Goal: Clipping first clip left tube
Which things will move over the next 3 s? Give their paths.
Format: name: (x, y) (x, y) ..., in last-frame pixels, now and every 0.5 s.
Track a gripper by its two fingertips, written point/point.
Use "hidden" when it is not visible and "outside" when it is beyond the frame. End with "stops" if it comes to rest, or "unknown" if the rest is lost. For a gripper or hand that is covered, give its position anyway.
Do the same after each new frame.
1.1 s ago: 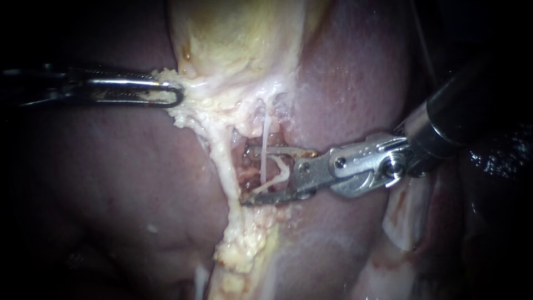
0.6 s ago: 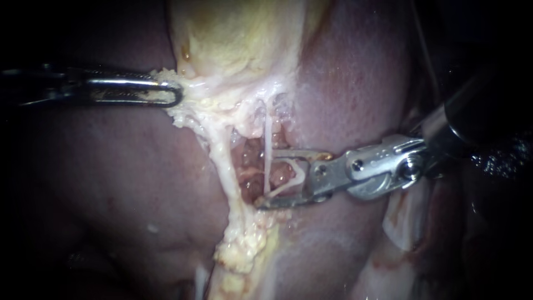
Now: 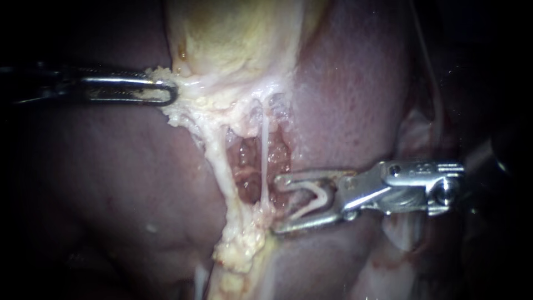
white surgical clip: (306, 199) (284, 202) (286, 196) (259, 197) (233, 200) (220, 217) (222, 233)
thick whitish tube (duct): (223, 175) (223, 175) (223, 175) (222, 173) (214, 172) (210, 178) (207, 187)
right gripper: (276, 181)/(273, 230) (252, 185)/(249, 233) (260, 179)/(254, 223) (236, 183)/(227, 224) (208, 186)/(202, 227) (190, 202)/(191, 245) (188, 220)/(192, 264)

